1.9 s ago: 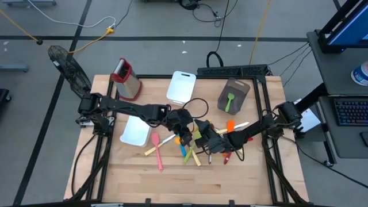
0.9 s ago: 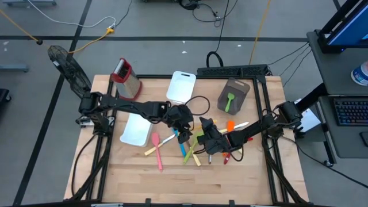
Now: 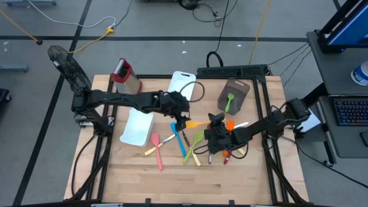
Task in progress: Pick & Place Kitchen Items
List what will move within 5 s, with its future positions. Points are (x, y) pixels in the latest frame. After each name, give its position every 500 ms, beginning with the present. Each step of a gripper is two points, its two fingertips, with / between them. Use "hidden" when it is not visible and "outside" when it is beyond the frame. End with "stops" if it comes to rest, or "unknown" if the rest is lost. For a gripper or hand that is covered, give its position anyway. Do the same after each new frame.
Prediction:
yellow spatula: (204, 122) hidden (233, 86) (234, 91) (235, 96) (235, 97) (233, 99) (230, 100) stops
robot's left gripper: (189, 111)/(191, 119) (186, 113)/(187, 121) (187, 118)/(188, 126) (188, 128)/(187, 137) (187, 130)/(186, 139) (187, 134)/(186, 143) (187, 135)/(185, 145) (186, 136)/(185, 146) (183, 144)/(181, 154) (180, 152)/(177, 161) (180, 151)/(180, 160)
robot's right gripper: (209, 113)/(209, 113) (222, 104)/(222, 104) (235, 98)/(235, 98) (233, 101)/(233, 101) (231, 105)/(231, 105) (232, 105)/(232, 105) (227, 101)/(229, 102) (227, 100)/(229, 101) (228, 98)/(230, 98) (227, 108)/(229, 107) (227, 118)/(227, 115)

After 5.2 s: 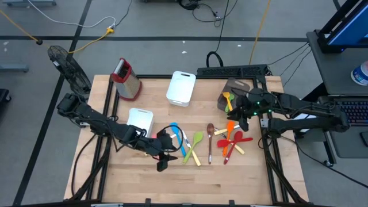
pink spatula: (158, 151) (158, 151) (158, 151) (158, 151) (158, 151) (158, 151) (158, 151) (159, 151) (162, 151) (167, 150) (181, 141)
knife with cream handle: (160, 144) (160, 144) (160, 144) (160, 144) (160, 144) (160, 144) (160, 144) (161, 144) (165, 145) (168, 145) (168, 145)
robot's left gripper: (177, 150)/(178, 159) (160, 145)/(165, 149) (158, 152)/(165, 154) (156, 155)/(163, 157) (156, 158)/(163, 159) (156, 158)/(163, 159) (156, 158)/(164, 159) (156, 158)/(163, 159) (160, 158)/(161, 158) (164, 158)/(164, 158) (178, 149)/(178, 150)

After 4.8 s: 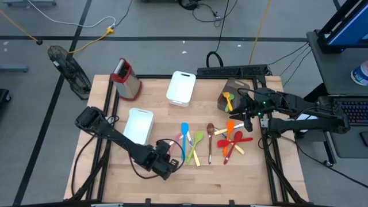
pink spatula: (171, 147) (197, 131) (206, 112) (210, 111) (216, 113) (217, 113) (218, 113) (224, 101) (232, 86) (231, 86) (230, 96)
robot's left gripper: (170, 156)/(170, 156) (192, 137)/(192, 137) (200, 120)/(200, 120) (205, 119)/(205, 119) (209, 122)/(210, 122) (209, 123)/(209, 123) (208, 122)/(209, 123) (196, 112)/(197, 113) (186, 106)/(186, 107) (183, 112)/(184, 113) (183, 115)/(183, 116)
robot's right gripper: (229, 117)/(229, 114) (221, 117)/(221, 114) (220, 114)/(219, 110) (222, 120)/(221, 109) (209, 120)/(208, 108) (207, 117)/(206, 109) (206, 112)/(206, 112) (212, 99)/(212, 99) (224, 86)/(224, 86) (224, 86)/(224, 87) (225, 98)/(225, 98)

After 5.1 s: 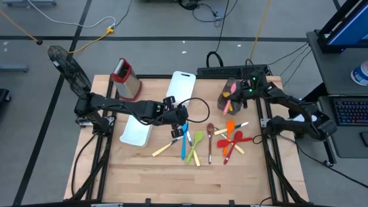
robot's right gripper: (225, 98)/(225, 99) (229, 103)/(229, 103) (228, 105)/(228, 105) (226, 101)/(226, 102) (226, 101)/(226, 102) (226, 100)/(226, 100) (227, 99)/(227, 99) (232, 104)/(232, 104) (232, 102)/(233, 103) (232, 100)/(233, 102) (230, 99)/(231, 101)

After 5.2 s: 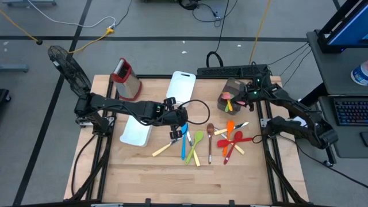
robot's left gripper: (182, 117)/(183, 117) (182, 117)/(182, 117) (182, 118)/(182, 119) (182, 118)/(182, 119) (181, 118)/(182, 119) (182, 123)/(182, 124) (177, 138)/(177, 139) (175, 147)/(175, 148) (178, 147)/(178, 148) (180, 145)/(180, 146) (178, 141)/(178, 142)
robot's right gripper: (230, 100)/(231, 102) (231, 103)/(232, 105) (233, 104)/(234, 106) (234, 109)/(235, 110) (237, 114)/(237, 115) (240, 123)/(240, 123) (235, 126)/(235, 126) (231, 131)/(230, 130) (228, 141)/(227, 140) (223, 142)/(222, 140) (229, 126)/(229, 124)

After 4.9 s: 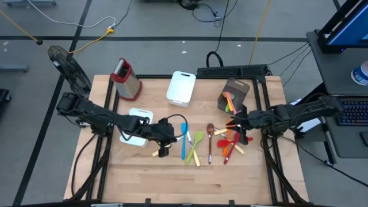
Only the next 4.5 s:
robot's left gripper: (178, 141)/(178, 142) (181, 142)/(181, 143) (186, 140)/(186, 140) (185, 142)/(185, 143) (185, 137)/(185, 139) (185, 133)/(187, 139) (183, 131)/(187, 138) (181, 134)/(186, 140) stops

